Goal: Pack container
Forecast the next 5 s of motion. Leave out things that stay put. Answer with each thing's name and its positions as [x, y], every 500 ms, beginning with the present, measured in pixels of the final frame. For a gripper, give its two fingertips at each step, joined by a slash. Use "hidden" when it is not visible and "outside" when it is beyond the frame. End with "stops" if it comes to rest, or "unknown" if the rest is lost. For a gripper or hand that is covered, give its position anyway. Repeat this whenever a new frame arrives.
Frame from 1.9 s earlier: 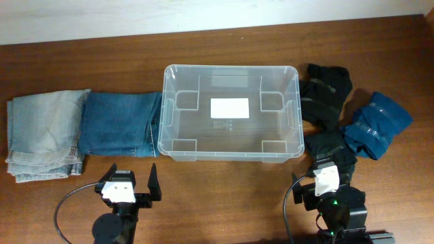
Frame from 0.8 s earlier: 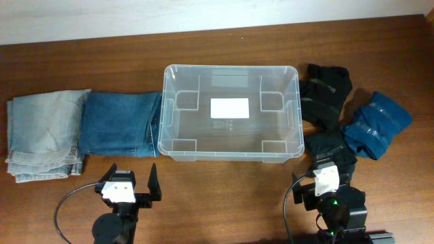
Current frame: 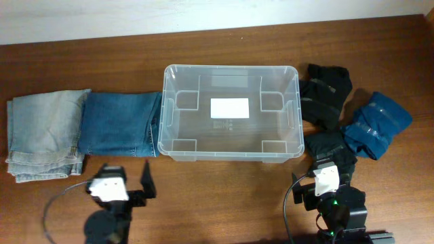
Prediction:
light-wash folded jeans: [47, 134] [47, 134] [47, 134] [47, 134] [47, 134] [47, 134] [47, 134] [47, 134] [47, 133] [48, 126] [49, 125]
left gripper: [106, 163]/[147, 160] [70, 144]/[103, 152] [42, 133]/[63, 150] [40, 153]/[40, 178] [37, 161]/[26, 188] [42, 163]/[31, 185] [41, 158]/[39, 177] [45, 155]/[52, 179] [50, 153]/[59, 177] [56, 143]/[57, 161] [56, 150]/[54, 155]

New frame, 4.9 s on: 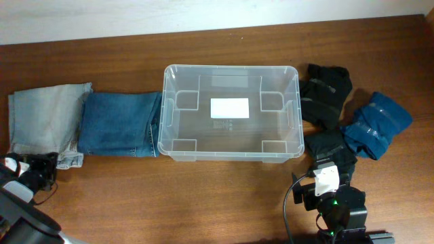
light-wash folded jeans: [48, 126] [54, 122] [38, 85] [140, 58] [224, 79] [257, 93] [261, 94] [263, 100] [247, 112] [234, 117] [231, 117]
left gripper: [58, 153]/[57, 159] [48, 136]/[45, 143] outside [158, 46]/[155, 41] [223, 73]/[220, 66] [262, 89]/[260, 80] [268, 89]/[266, 80] [269, 94]/[268, 85] [248, 97]/[244, 79] [159, 84]/[146, 63] [71, 101]/[50, 113]

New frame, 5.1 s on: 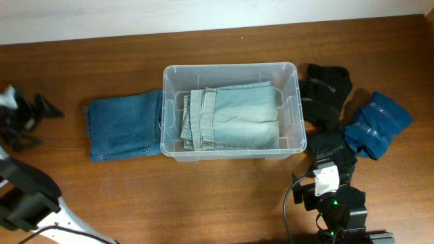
dark blue folded jeans: [125, 126] [125, 126] [128, 126] [92, 93] [155, 56] [187, 70] [204, 98] [218, 119] [215, 120] [212, 120] [210, 120]
left gripper: [64, 116]/[42, 142] [113, 138]/[102, 144] [115, 143]/[110, 144] [86, 102]/[83, 98] [149, 70]/[145, 65] [179, 83]/[175, 74] [194, 106]/[191, 91] [206, 122]/[203, 103] [202, 111]/[199, 90] [198, 100]/[196, 78] [190, 90]/[189, 65]

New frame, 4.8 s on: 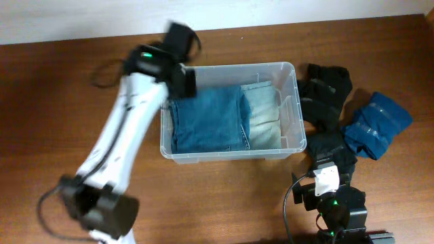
blue taped garment bundle: [376, 126] [376, 126] [376, 126] [376, 126] [376, 126] [376, 126] [376, 126] [376, 126] [375, 114] [357, 75] [264, 85]
left gripper: [195, 94]/[194, 70] [183, 84]/[181, 58] [170, 74]/[168, 45] [139, 71]/[131, 39] [54, 97]/[24, 56] [50, 112]/[20, 69] stops
right gripper: [294, 174]/[331, 166] [294, 174]/[331, 166] [294, 174]/[331, 166] [292, 171]/[328, 163] [283, 159]/[317, 146] [289, 133]/[314, 118] [332, 96]/[337, 81] [400, 122]/[404, 115] [379, 120]/[383, 117] [354, 84]/[357, 79] [268, 89]/[269, 83]

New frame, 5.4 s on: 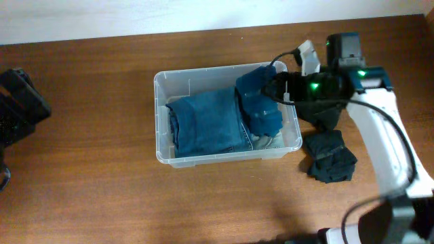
blue taped garment bundle: [260, 101] [260, 101] [260, 101] [260, 102] [255, 97] [253, 100] [262, 120] stops
large black taped garment bundle: [324, 96] [324, 96] [324, 96] [324, 96] [324, 96] [324, 96] [324, 96] [324, 96] [324, 96] [319, 98] [283, 98]
right gripper: [263, 91]/[264, 85] [290, 88]/[289, 72] [270, 91]/[271, 78] [261, 99]/[261, 88] [260, 99]/[261, 91] [265, 97]/[267, 87] [291, 95]/[294, 73] [357, 77]/[353, 68] [340, 87]/[347, 76] [324, 91]/[326, 82] [288, 91]/[290, 86]

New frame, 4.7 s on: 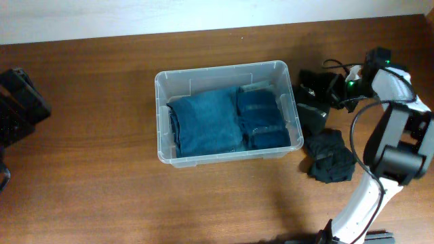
large black taped garment bundle: [316, 100] [260, 97] [212, 96] [212, 110] stops
small black taped garment bundle: [330, 157] [330, 157] [330, 157] [330, 157] [330, 157] [330, 153] [330, 135] [329, 104] [283, 99] [246, 96] [247, 96]
right gripper: [321, 91]/[323, 87] [266, 91]/[268, 86] [217, 90]/[219, 85] [221, 91]/[225, 72] [291, 115]/[307, 114] [346, 133]/[368, 145] [341, 127]/[352, 130] [334, 106]/[336, 102] [286, 99]/[288, 94] [252, 96]/[255, 91] [269, 109]/[283, 107]

